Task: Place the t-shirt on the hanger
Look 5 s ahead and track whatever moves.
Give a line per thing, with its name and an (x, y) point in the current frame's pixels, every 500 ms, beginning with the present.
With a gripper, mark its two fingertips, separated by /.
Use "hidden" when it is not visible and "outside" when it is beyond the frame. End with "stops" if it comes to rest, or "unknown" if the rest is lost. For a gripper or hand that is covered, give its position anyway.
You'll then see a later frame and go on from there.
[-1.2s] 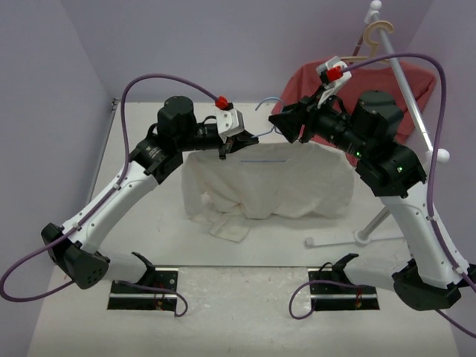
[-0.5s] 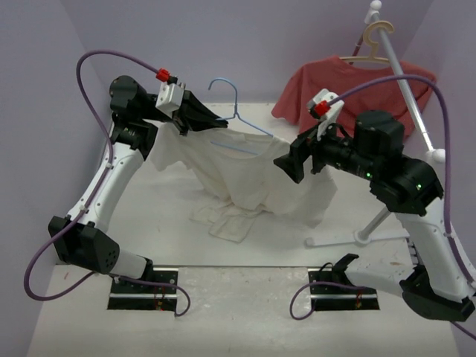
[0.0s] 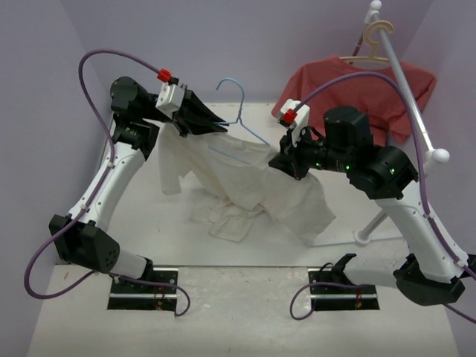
white t-shirt: (244, 180) (257, 174) (270, 172) (276, 180) (283, 174) (313, 172) (318, 175) (327, 174) (332, 169) (334, 160) (336, 153)
blue wire hanger: (237, 135) (264, 122) (323, 122) (333, 141) (348, 132) (386, 126) (379, 130) (378, 133) (378, 128) (376, 113) (375, 100)
robot's left gripper: (228, 125)/(228, 127) (194, 61)/(218, 78) (217, 111)/(241, 120) (230, 123)/(253, 134) (203, 118)/(229, 131) (212, 131)/(237, 145) (210, 133)/(234, 148) (207, 134)/(232, 149) (201, 131)/(227, 146) (197, 130)/(224, 145) (195, 130)/(222, 145)
robot's right gripper: (271, 161)/(271, 161) (283, 156)/(284, 155) (307, 155)/(308, 155) (302, 160)/(303, 160) (320, 137)/(321, 138) (356, 135)/(357, 136) (350, 149)/(350, 149) (348, 163)/(349, 163) (336, 145)/(337, 145) (332, 125)/(332, 125) (329, 106)/(329, 106)

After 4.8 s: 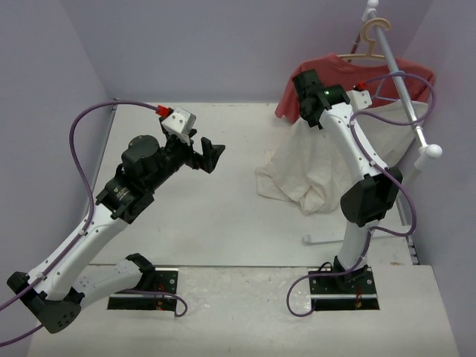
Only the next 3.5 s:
white clothes rack: (393, 134) (395, 135) (400, 143) (402, 148) stops
robot's left gripper: (197, 130)/(224, 145) (195, 131)/(221, 146) (190, 131)/(218, 144) (158, 132)/(190, 133) (118, 164)/(151, 155) (112, 183)/(144, 173) stops
robot's right gripper: (331, 116)/(331, 116) (328, 105)/(332, 115) (335, 106)/(348, 132) (318, 127)/(346, 138) (351, 173)/(384, 170) (353, 192)/(385, 192) (357, 195)/(389, 197) (366, 198)/(399, 201)

